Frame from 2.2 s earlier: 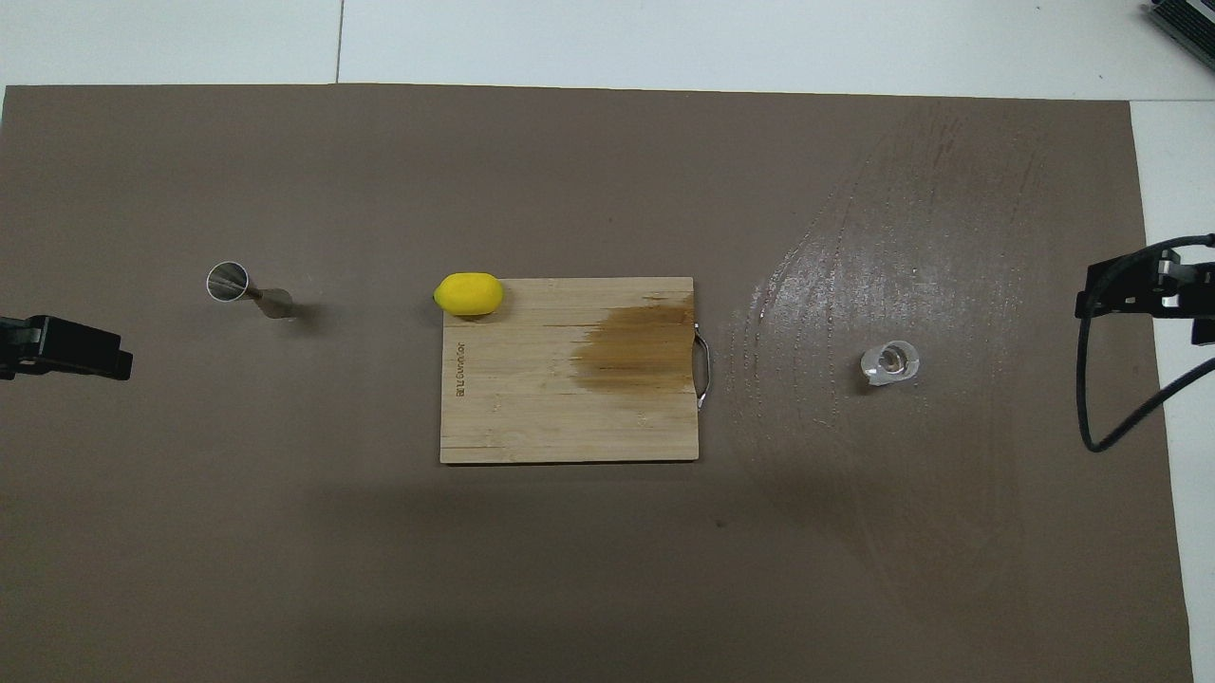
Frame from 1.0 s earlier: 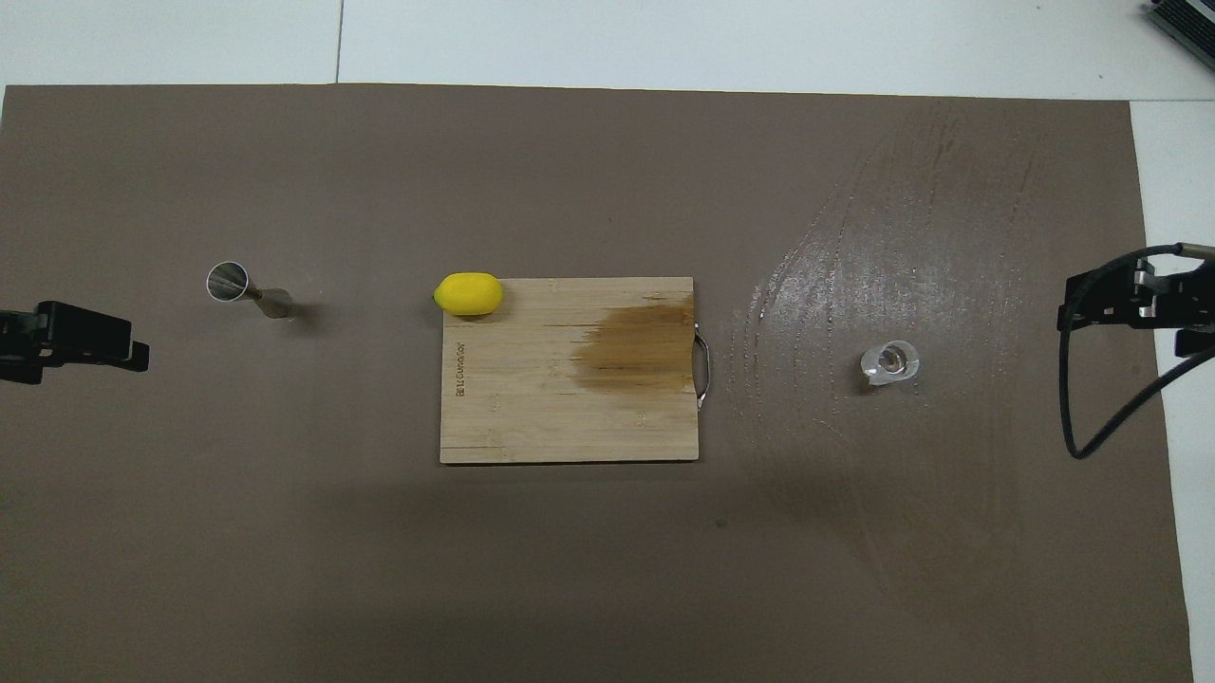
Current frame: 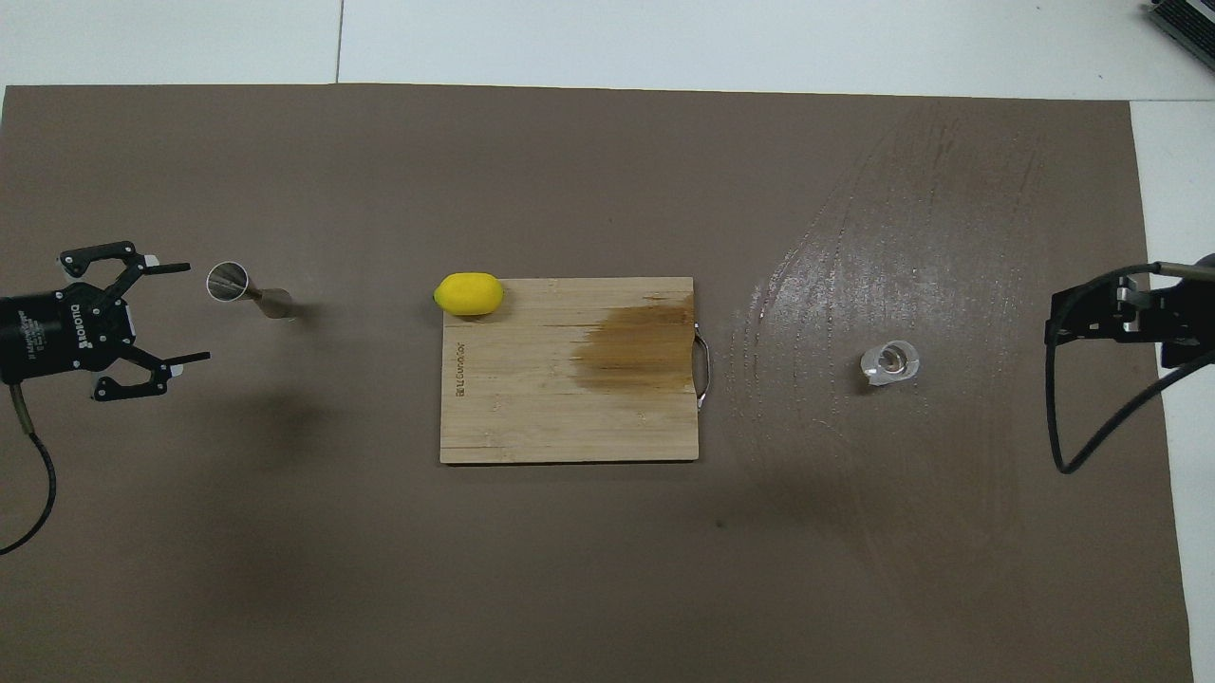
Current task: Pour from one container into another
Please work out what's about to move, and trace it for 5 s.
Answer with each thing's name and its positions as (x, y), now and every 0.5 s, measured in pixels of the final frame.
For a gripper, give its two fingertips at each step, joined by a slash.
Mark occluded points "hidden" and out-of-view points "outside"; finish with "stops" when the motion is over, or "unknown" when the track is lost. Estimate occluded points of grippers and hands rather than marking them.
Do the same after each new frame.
metal jigger: (249, 292) (249, 292) (249, 292) (250, 292) (261, 288) (335, 257) (505, 268) (617, 302) (637, 312) stops
robot's left gripper: (180, 267)/(201, 348) (153, 272)/(200, 327) (190, 268)/(236, 313) (207, 264)/(248, 302) (221, 268)/(246, 291) (303, 232)/(322, 262) (505, 230)/(529, 259) (616, 281)/(640, 312) (627, 288)/(650, 317) stops
robot's right gripper: (1163, 354)/(1053, 334) (1159, 339)/(1051, 319) (1147, 333)/(1040, 314) (1146, 335)/(1039, 316) (1145, 337)/(1039, 318) (1145, 337)/(1038, 318) (1145, 337)/(1039, 318) (1115, 357)/(1023, 305) (1023, 355)/(977, 281) (976, 370)/(955, 300) (941, 390)/(925, 325)

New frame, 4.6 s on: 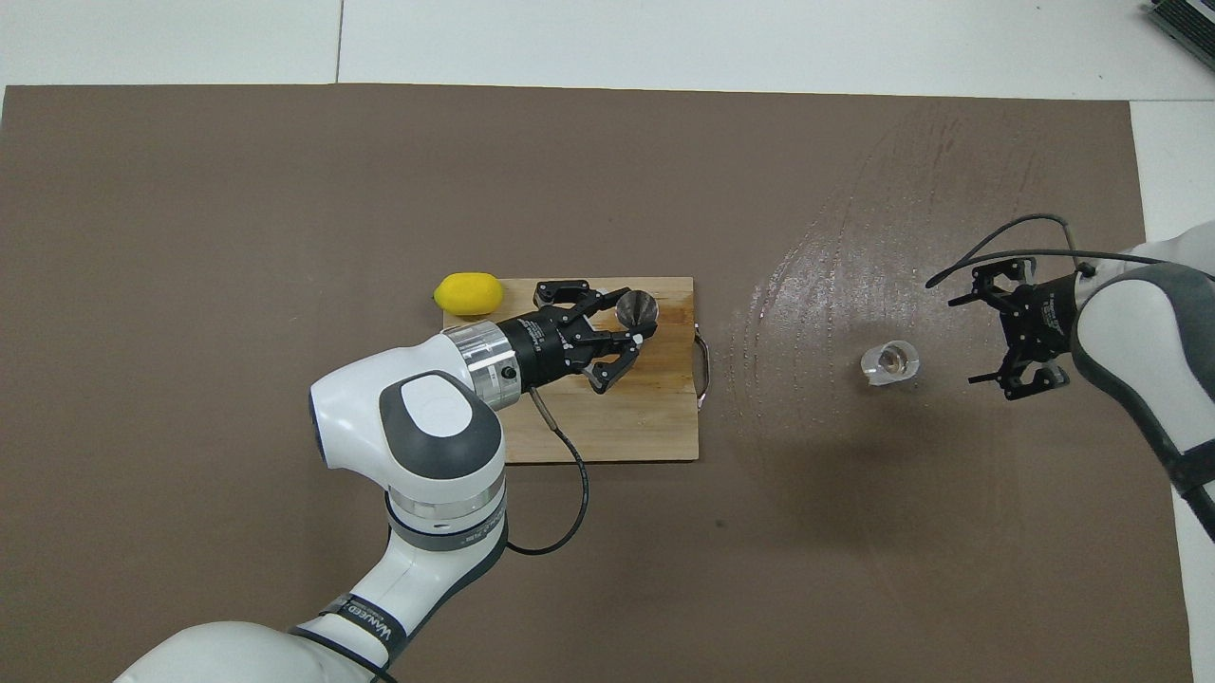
small clear glass: (888, 362) (888, 362) (888, 362) (887, 361) (887, 351) (840, 308) (776, 283) (715, 291) (685, 298) (686, 295) (674, 299)
robot's left gripper: (628, 290)/(651, 319) (624, 296)/(646, 325) (616, 293)/(647, 335) (595, 261)/(637, 323) (464, 171)/(491, 255) (268, 48)/(276, 145) (237, 124)/(174, 183) (176, 288)/(76, 295) (174, 308)/(73, 310) (138, 318)/(32, 322) (148, 330)/(40, 331)
robot's right gripper: (971, 376)/(952, 306) (934, 393)/(918, 329) (903, 394)/(889, 331) (884, 384)/(874, 341) (882, 370)/(876, 336) (837, 330)/(834, 293) (765, 306)/(767, 268) (709, 314)/(707, 275) (691, 324)/(682, 285) (703, 313)/(693, 274) (690, 311)/(677, 273)

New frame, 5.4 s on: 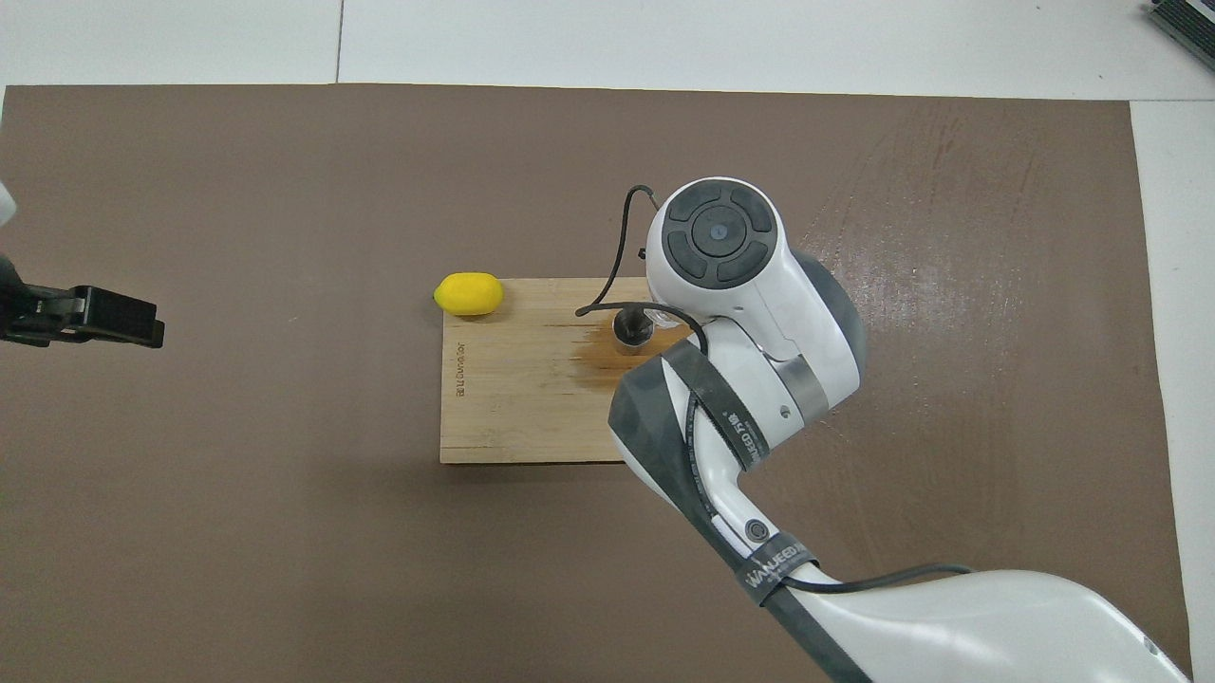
small clear glass: (663, 311) hidden hidden hidden hidden hidden hidden hidden (663, 310) (669, 302) (738, 283)
robot's right gripper: (694, 316)/(677, 279) (694, 312)/(674, 277) (692, 311)/(668, 278) (687, 312)/(661, 280) (685, 310)/(658, 279) (687, 308)/(659, 278) (678, 318)/(651, 286) (687, 317)/(664, 284) (687, 317)/(665, 283) (689, 312)/(670, 275) (747, 303)/(736, 266)

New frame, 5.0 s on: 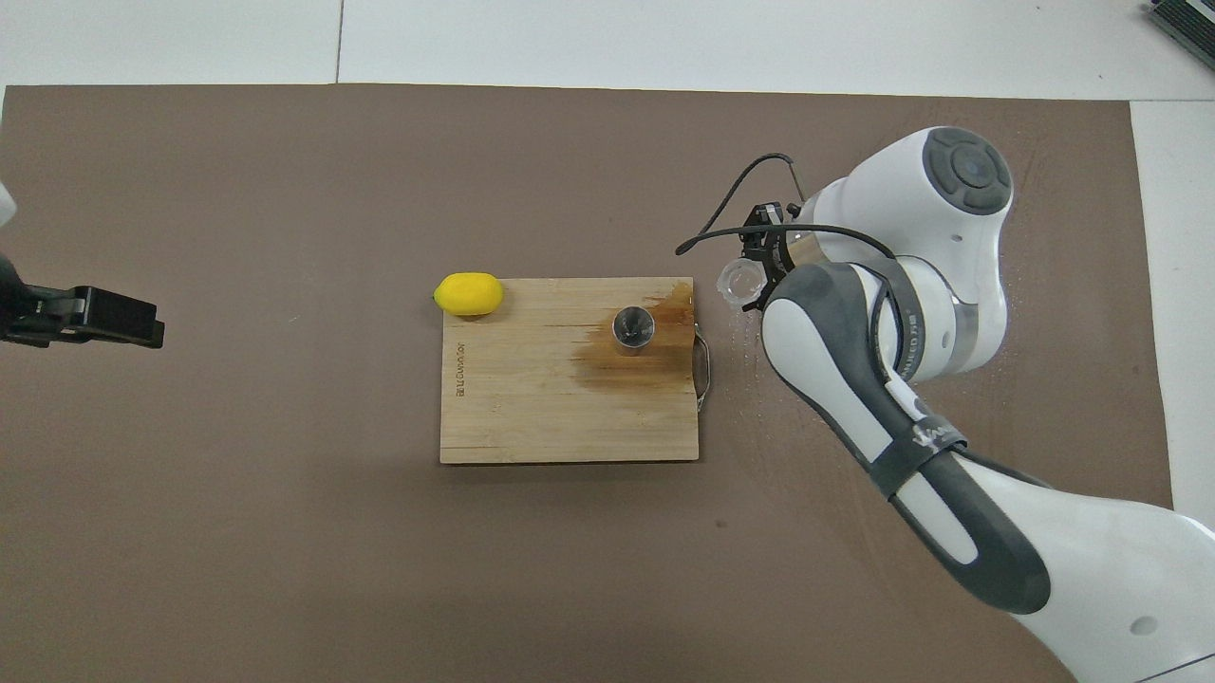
small clear glass: (740, 283) (833, 321) (875, 345) stops
robot's right gripper: (749, 304)/(739, 267) (838, 342)/(831, 307) (876, 365)/(868, 332) (897, 373)/(883, 309) (941, 366)/(910, 301) (954, 349)/(887, 316) (1038, 302)/(947, 283) (1119, 297)/(1015, 273) (1110, 308)/(1009, 287) (1088, 321)/(989, 308) (1092, 348)/(992, 333)

